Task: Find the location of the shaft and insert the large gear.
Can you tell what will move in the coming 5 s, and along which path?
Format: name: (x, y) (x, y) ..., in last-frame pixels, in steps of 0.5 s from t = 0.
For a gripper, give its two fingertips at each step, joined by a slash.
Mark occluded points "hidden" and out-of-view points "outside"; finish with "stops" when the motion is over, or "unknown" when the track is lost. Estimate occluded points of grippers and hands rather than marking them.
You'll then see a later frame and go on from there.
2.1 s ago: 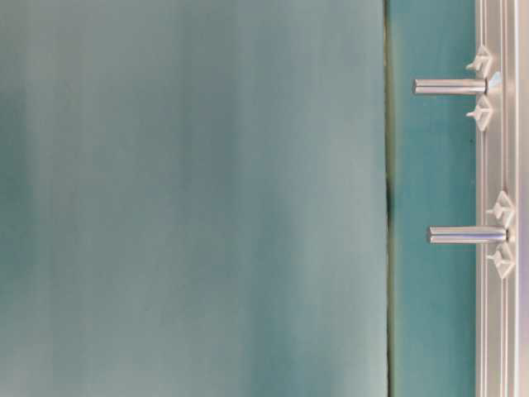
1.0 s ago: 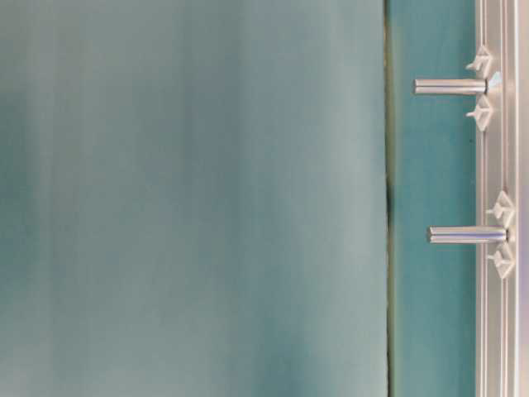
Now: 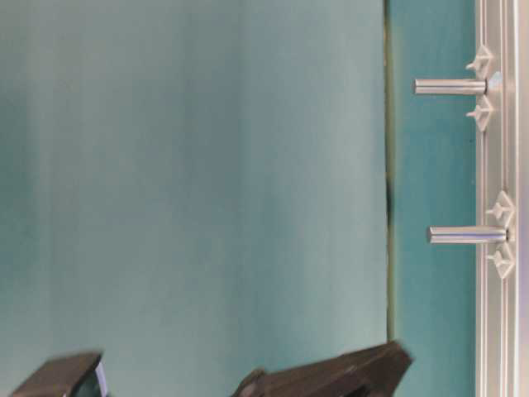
black robot gripper: (407, 354)/(400, 349) (490, 306)/(482, 301) outside outside outside outside outside outside outside outside outside

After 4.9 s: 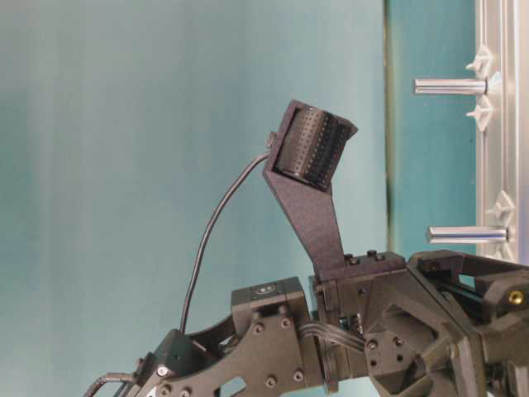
large blue gear: hidden hidden hidden hidden (349, 145) (367, 102) (389, 70) (412, 63) (421, 71) (417, 78) (413, 86)
black robot gripper: outside outside outside outside (340, 150)/(336, 145) (361, 103)/(357, 103) (385, 67)/(380, 71) (409, 55)/(403, 62) (421, 60)/(413, 68) (416, 73)/(409, 78) (411, 86)/(405, 89)

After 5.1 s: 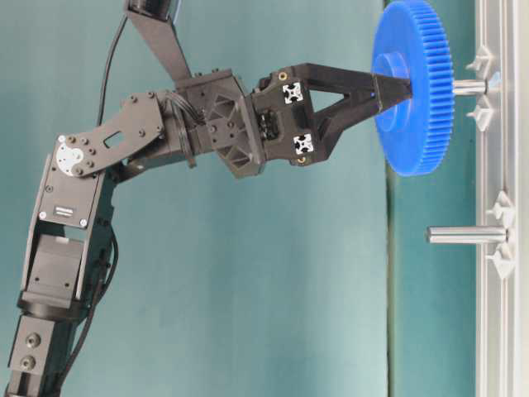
large blue gear: (412, 88) (412, 87) (412, 86) (413, 85) (413, 84) (424, 84) (469, 84) stops
black robot gripper: (410, 88)/(404, 91) (410, 88)/(404, 90) (409, 87)/(403, 89) (409, 85)/(404, 88) (410, 84)/(404, 88) (408, 85)/(402, 88) (402, 85)/(394, 88) (404, 84)/(395, 87) (349, 66)/(345, 72) (346, 74)/(341, 79) (347, 80)/(342, 84)

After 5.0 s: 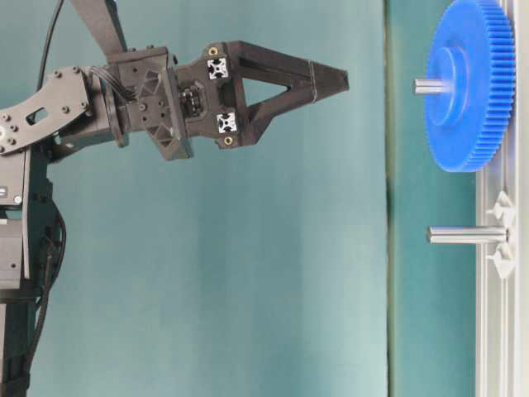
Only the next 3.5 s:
black robot gripper: (347, 80)/(342, 84) (350, 82)/(345, 86) (356, 83)/(351, 86) (364, 83)/(358, 86) stops

